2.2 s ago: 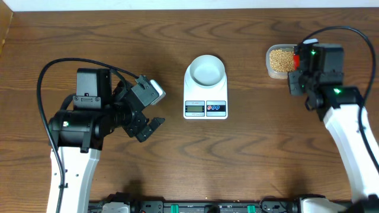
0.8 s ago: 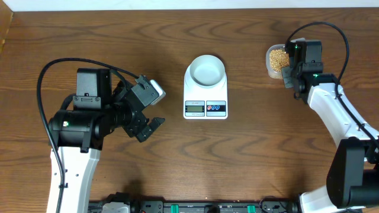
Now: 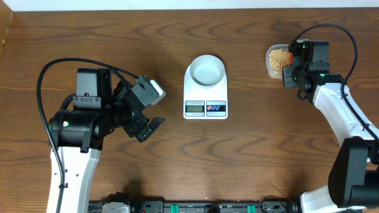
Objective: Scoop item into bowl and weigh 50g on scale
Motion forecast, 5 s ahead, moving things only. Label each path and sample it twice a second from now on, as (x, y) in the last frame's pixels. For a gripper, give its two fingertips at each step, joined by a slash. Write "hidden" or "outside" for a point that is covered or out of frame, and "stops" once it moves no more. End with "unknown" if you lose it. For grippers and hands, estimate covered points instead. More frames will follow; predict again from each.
robot's right gripper: (293, 70)/(293, 70) (293, 72)/(293, 72) (295, 72)/(295, 72) (292, 72)/(292, 72) (296, 73)/(296, 73) (292, 73)/(292, 73) (299, 73)/(299, 73) (298, 70)/(298, 70) (305, 70)/(305, 70) stops

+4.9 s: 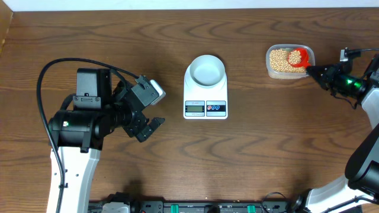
robot's left gripper: (141, 96)/(162, 121) (141, 96)/(162, 121) (141, 96)/(162, 121) (141, 96)/(162, 121) (144, 89)/(165, 115) (163, 76)/(188, 92) (188, 86)/(213, 100) (207, 98)/(208, 98) (211, 106)/(212, 106) stops

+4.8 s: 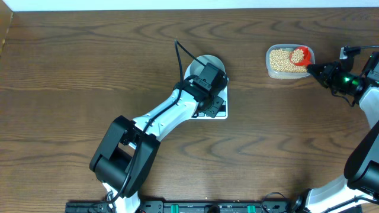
robot's left gripper: (211, 104)/(212, 104) (211, 106)/(212, 106) (211, 107)/(212, 107) (211, 106)/(212, 106) (211, 106)/(212, 107) (210, 105)/(211, 105) (210, 106)/(211, 107) (210, 107)/(211, 107) (211, 107)/(211, 107) (208, 102)/(209, 103) (163, 87)/(189, 94)

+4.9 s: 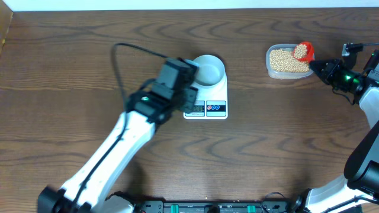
red plastic scoop: (304, 53) (302, 52) (301, 52) (300, 51) (300, 51) (300, 51) (300, 51) (300, 51) (294, 50) (277, 49) (259, 48)
robot's left gripper: (181, 90)/(194, 94) (155, 89)/(184, 96) (154, 95)/(178, 110) (158, 94)/(180, 111) (158, 95)/(180, 112) (158, 96)/(179, 115) stops
robot's right gripper: (311, 63)/(311, 63) (307, 62)/(307, 62) (307, 62)/(307, 62) (307, 62)/(307, 62) (307, 62)/(307, 62) (307, 62)/(307, 62) (307, 62)/(307, 62) (307, 62)/(307, 62) (308, 62)/(308, 62) (304, 61)/(304, 61) (278, 57)/(278, 57)

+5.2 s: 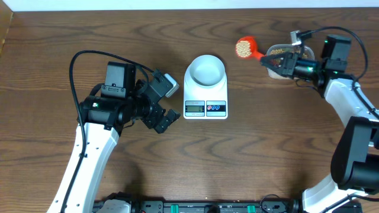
red plastic scoop: (248, 49) (235, 53) (224, 56) (223, 57) (222, 59) (221, 60) (217, 63) (216, 63) (215, 62) stops
robot's right gripper: (261, 60)/(261, 60) (245, 63)/(245, 63) (236, 66)/(236, 66) (233, 69)/(233, 69) (234, 69)/(234, 69) (234, 69)/(234, 69) (229, 72)/(229, 72) (229, 72)/(229, 72) (229, 71)/(229, 71) stops

